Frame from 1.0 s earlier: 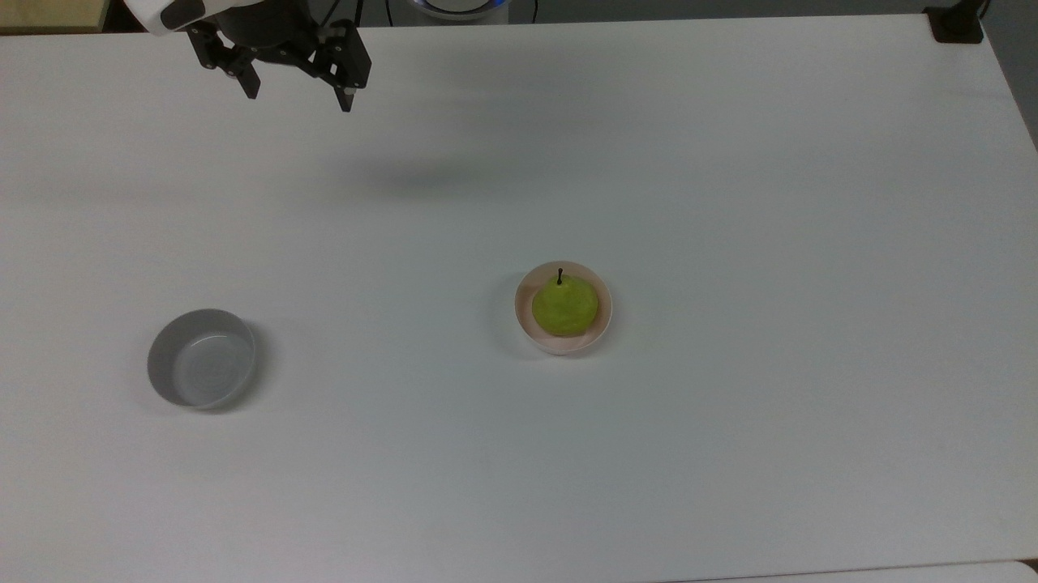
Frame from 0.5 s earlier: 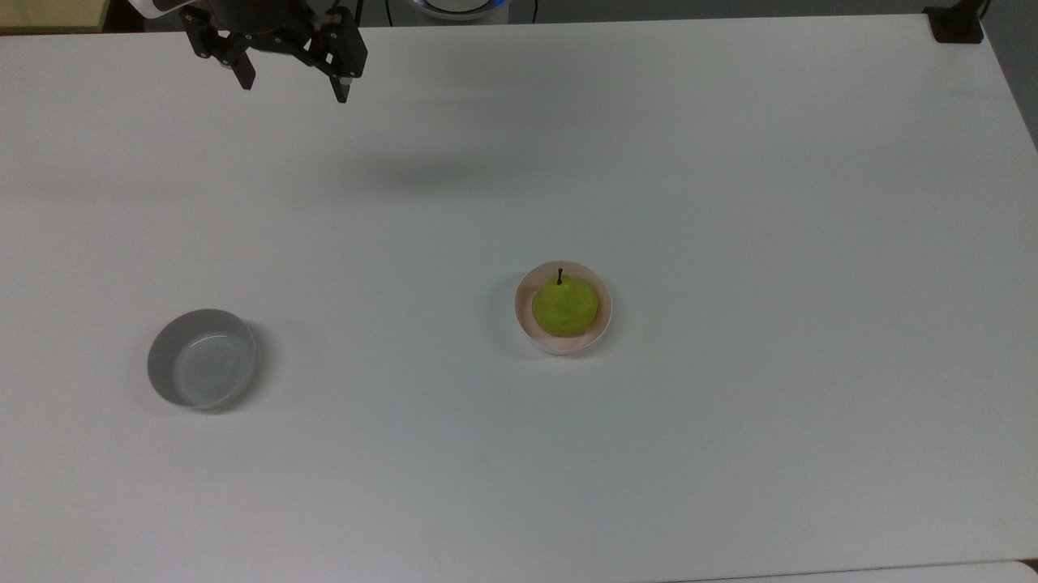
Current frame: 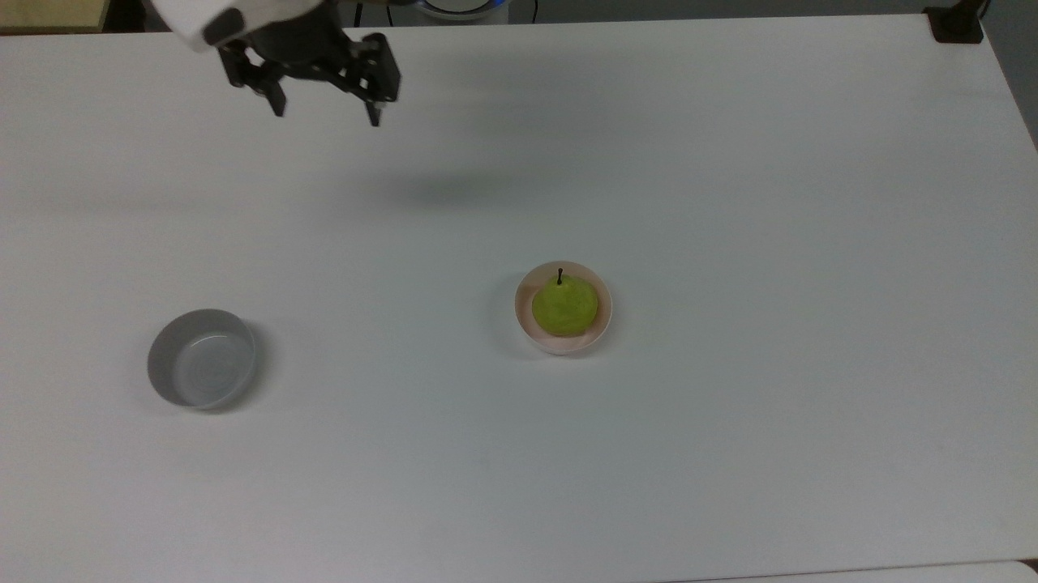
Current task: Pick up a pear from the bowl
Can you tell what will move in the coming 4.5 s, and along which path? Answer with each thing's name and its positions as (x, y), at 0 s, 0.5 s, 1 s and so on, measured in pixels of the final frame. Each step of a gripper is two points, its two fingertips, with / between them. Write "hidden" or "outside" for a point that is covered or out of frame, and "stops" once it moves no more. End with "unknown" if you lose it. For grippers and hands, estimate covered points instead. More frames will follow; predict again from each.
green pear: (564, 306) (564, 306) (564, 306) (563, 306) (561, 307) (559, 302) (548, 275) (410, 232) (321, 238) (336, 264)
gripper: (289, 110)/(374, 119) (424, 175)/(511, 174) (529, 254)/(610, 252) (529, 293)/(602, 291) (530, 301)/(595, 299) (534, 303)/(589, 301) (525, 268)/(587, 266) (376, 222)/(441, 225) (289, 227)/(349, 233) (313, 266)/(369, 271)

